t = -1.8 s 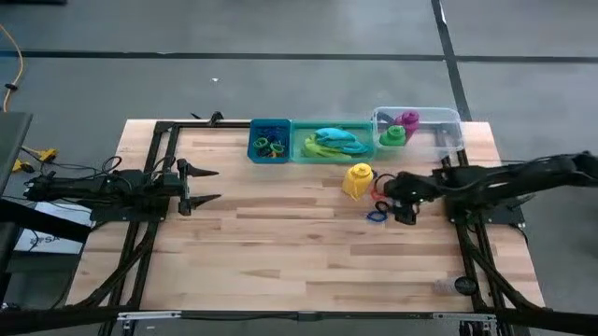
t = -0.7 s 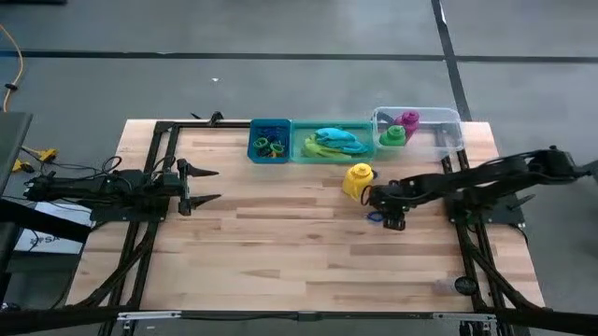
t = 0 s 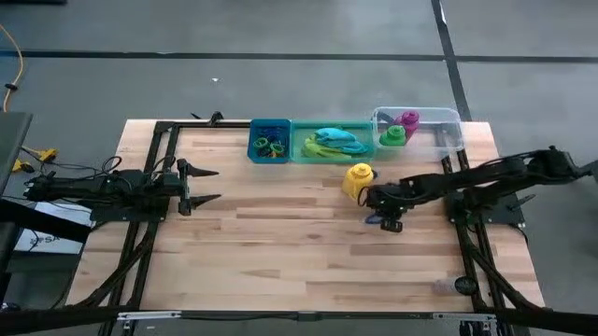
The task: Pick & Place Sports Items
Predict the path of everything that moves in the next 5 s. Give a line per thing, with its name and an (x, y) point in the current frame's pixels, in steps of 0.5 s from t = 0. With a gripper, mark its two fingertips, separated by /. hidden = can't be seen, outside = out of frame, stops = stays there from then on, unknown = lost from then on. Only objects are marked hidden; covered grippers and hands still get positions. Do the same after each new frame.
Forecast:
blue hair tie: (375, 219) (370, 210) (374, 206) (376, 205) (373, 209) (373, 211) (372, 211) hidden hidden hidden (369, 213)
black hair tie: hidden (380, 203) (384, 198) (385, 197) (362, 206) (361, 201) stops
right gripper: (380, 215)/(380, 211) (377, 206)/(377, 203) (381, 202)/(380, 199) (382, 201)/(381, 196) (381, 203)/(382, 191) (378, 202)/(380, 187) (375, 209)/(376, 192) (374, 211)/(375, 197) (372, 213)/(373, 202) (373, 215)/(373, 210) (374, 215)/(374, 211)

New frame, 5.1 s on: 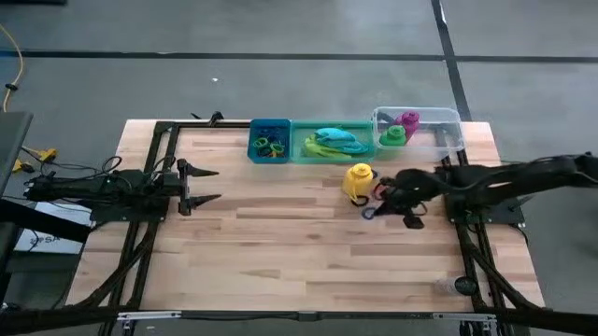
blue hair tie: (369, 213) (366, 199) (356, 163) (327, 136) (294, 126) (265, 123) (261, 128) (265, 133) stops
right gripper: (374, 215)/(374, 211) (373, 202)/(373, 199) (361, 167)/(361, 163) (334, 140)/(334, 137) (301, 129)/(301, 126) (270, 126)/(270, 123) (264, 129)/(264, 125) (269, 137)/(268, 123) (284, 133)/(282, 118) (306, 129)/(310, 119) (347, 145)/(352, 132)

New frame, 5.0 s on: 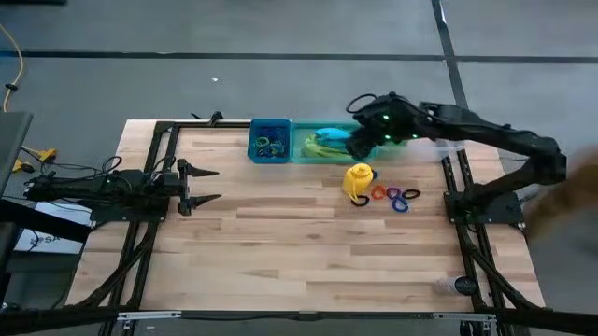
blue hair tie: (400, 204) (400, 204) (400, 204) (400, 204) (400, 204) (400, 204) hidden hidden hidden (386, 218) (381, 211)
right gripper: (347, 145)/(352, 132) (368, 169)/(369, 152) (397, 191)/(402, 175) (400, 203)/(404, 186) (398, 207)/(401, 192) (395, 208)/(400, 197) (395, 209)/(400, 200) (395, 207)/(397, 203) (392, 211)/(394, 207) (390, 219)/(390, 215) (385, 215)/(385, 212)

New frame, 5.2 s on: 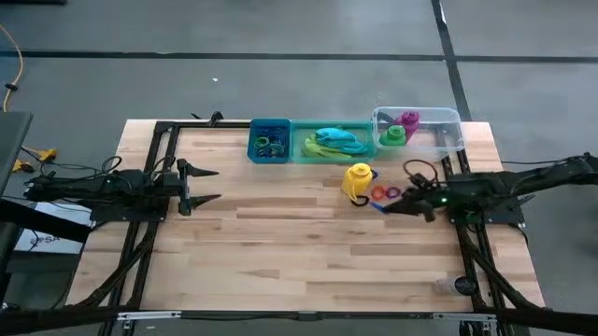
blue hair tie: (377, 206) (360, 180) (323, 150) (278, 133) (261, 120) (262, 128) (264, 134) stops
right gripper: (383, 211)/(383, 208) (365, 187)/(365, 183) (327, 158)/(327, 155) (284, 138)/(284, 135) (264, 125)/(264, 122) (268, 133)/(267, 123) (273, 137)/(272, 120) (287, 127)/(292, 112) (308, 140)/(316, 124) (330, 159)/(340, 141) (348, 175)/(360, 156)

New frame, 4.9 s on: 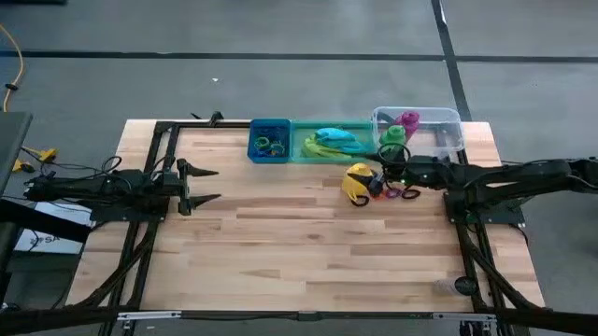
yellow water bottle: (357, 181) (356, 181) (356, 181) (390, 157) (424, 132) (441, 120) (434, 125) (426, 132) (421, 138) stops
right gripper: (348, 175)/(360, 155) (348, 175)/(361, 160) (348, 176)/(363, 164) (382, 162)/(395, 143) (416, 148)/(428, 121) (431, 136)/(444, 109) (417, 129)/(434, 112) (407, 133)/(427, 119) (403, 137)/(423, 123) (403, 139)/(420, 123) (404, 146)/(413, 126)

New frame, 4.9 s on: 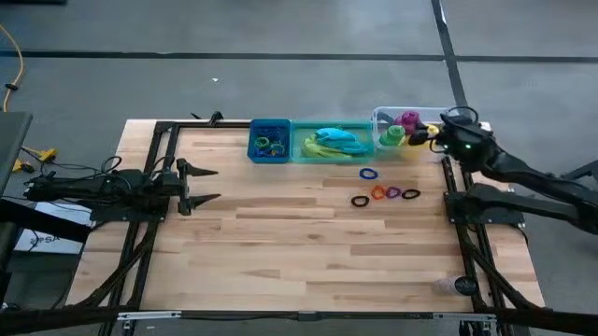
black hair tie: (361, 201) (361, 201) (361, 201) (361, 201) (361, 201) (356, 197) (344, 186) (327, 154) (304, 134) (279, 127) (263, 125)
right gripper: (408, 143)/(417, 122) (385, 157)/(397, 140) (366, 191)/(374, 173) (363, 200)/(362, 180) (362, 203)/(361, 190) (359, 199)/(359, 195) (349, 191)/(349, 187) (331, 160)/(331, 156) (308, 140)/(308, 136) (283, 132)/(283, 128) (267, 129)/(267, 125)

